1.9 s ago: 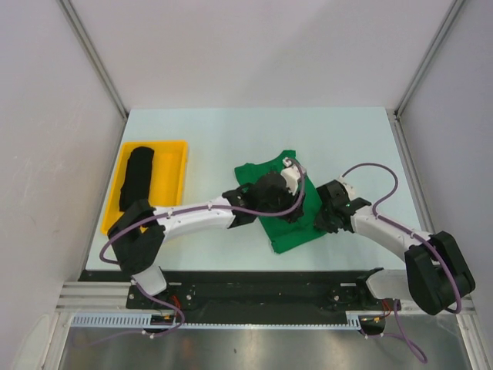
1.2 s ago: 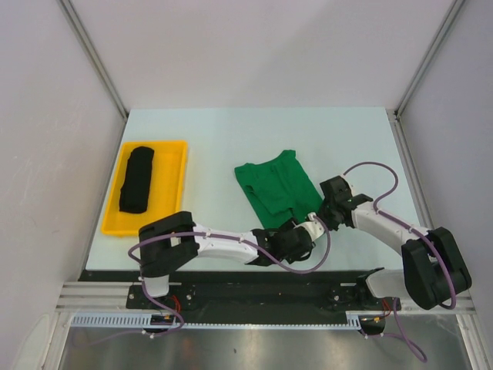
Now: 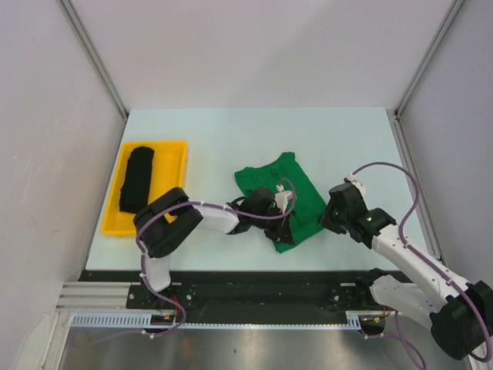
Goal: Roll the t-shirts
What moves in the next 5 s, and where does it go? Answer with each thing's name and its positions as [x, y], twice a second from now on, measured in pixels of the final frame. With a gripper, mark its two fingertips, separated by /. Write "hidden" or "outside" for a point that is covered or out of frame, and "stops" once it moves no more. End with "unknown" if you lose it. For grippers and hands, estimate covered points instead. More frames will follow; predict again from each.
green t-shirt: [282, 201] [282, 202] [282, 201] [282, 200] [281, 198] [281, 198] [284, 201] [292, 210] stops
robot's left gripper: [294, 244]/[294, 244] [293, 245]/[293, 245] [286, 242]/[294, 244] [268, 220]/[282, 227] [280, 221]/[296, 237] [282, 226]/[290, 238] [290, 233]/[290, 233] [298, 244]/[298, 244] [296, 243]/[296, 243] [293, 239]/[296, 241] [278, 216]/[290, 222]
robot's right gripper: [319, 221]/[323, 223] [315, 228]/[318, 229] [314, 223]/[316, 224] [309, 216]/[311, 217] [303, 212]/[306, 213] [303, 211]/[306, 212] [313, 202]/[320, 205] [327, 224]/[334, 227] [321, 230]/[328, 233] [319, 226]/[321, 227] [317, 220]/[319, 221]

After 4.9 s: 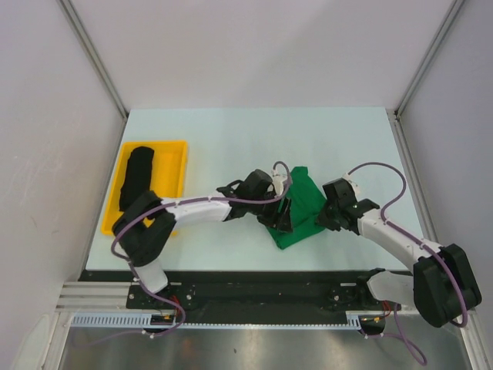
green t-shirt: [290, 208] [288, 204] [288, 203] [288, 203] [297, 214] [299, 220] [298, 219] [298, 216] stops
robot's left gripper: [280, 224]/[292, 229] [275, 215]/[293, 228] [286, 221]/[299, 238] [290, 228]/[290, 228] [296, 242]/[296, 242] [297, 248]/[297, 248] [287, 240]/[300, 250] [276, 212]/[294, 225] [286, 221]/[299, 235] [289, 227]/[289, 227] [288, 226]/[288, 226]
robot's right gripper: [317, 221]/[319, 222] [311, 212]/[313, 213] [309, 209]/[311, 210] [309, 207]/[313, 209] [323, 203]/[329, 205] [324, 232]/[328, 234] [319, 229]/[323, 230] [313, 217]/[317, 219] [306, 211]/[310, 213] [313, 205]/[318, 207] [318, 208]/[323, 211]

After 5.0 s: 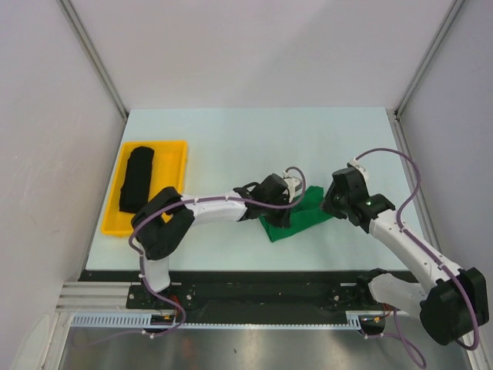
green t-shirt: [297, 213] [294, 212] [291, 208] [291, 205] [292, 205] [294, 212] [297, 220] [299, 228] stops
robot's left gripper: [288, 226]/[288, 226] [287, 225]/[290, 226] [273, 218]/[290, 225] [272, 200]/[290, 210] [281, 211]/[286, 215] [286, 219]/[287, 220] [294, 232]/[295, 232] [299, 238]/[299, 238] [289, 230]/[304, 233] [286, 220]/[303, 230] [291, 227]/[306, 237]
robot's right gripper: [320, 205]/[325, 208] [312, 215]/[317, 217] [306, 207]/[310, 209] [299, 200]/[305, 202] [298, 198]/[303, 200] [299, 197]/[306, 200] [316, 201]/[324, 204] [319, 217]/[326, 220] stops

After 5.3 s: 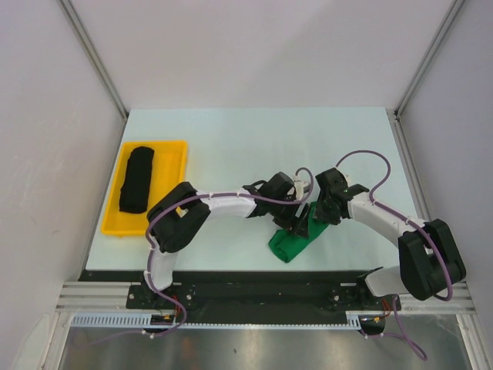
green t-shirt: [300, 231] [302, 233] [302, 233] [303, 231] [303, 231] [294, 220] [260, 189] [208, 160] [174, 165] [157, 174] [157, 183]
robot's left gripper: [294, 230]/[308, 237] [299, 233]/[310, 238] [299, 233]/[314, 239] [304, 236]/[305, 236] [304, 235]/[305, 236] [293, 225]/[295, 226] [271, 198]/[274, 199] [198, 156]/[201, 157] [163, 166]/[165, 166] [159, 178]/[161, 179] [158, 187]/[161, 187]
robot's right gripper: [316, 219]/[323, 221] [316, 218]/[323, 220] [316, 218]/[323, 220] [316, 217]/[323, 220] [322, 194]/[336, 200] [328, 196]/[342, 203] [326, 196]/[339, 203] [313, 199]/[326, 205] [287, 206]/[299, 209] [243, 198]/[255, 200] [226, 200]/[238, 200]

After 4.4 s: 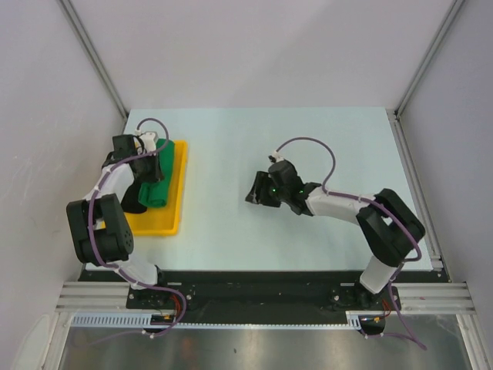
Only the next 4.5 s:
green t-shirt: [157, 173] [157, 183] stops
robot's left gripper: [159, 177]/[162, 177] [158, 187]/[161, 186] [156, 188]/[162, 187] [140, 187]/[163, 183] [136, 182]/[157, 178] [145, 178]/[162, 175] [162, 182]/[172, 180] [159, 187]/[171, 184] [167, 169]/[191, 166] [231, 197]/[253, 204]
robot's right gripper: [247, 199]/[259, 201] [226, 199]/[237, 200] [228, 201]/[239, 202] [228, 201]/[240, 202] [229, 202]/[240, 202] [229, 202]/[241, 202] [233, 204]/[244, 204] [237, 205]/[248, 205] [243, 192]/[255, 192] [277, 185]/[294, 188]

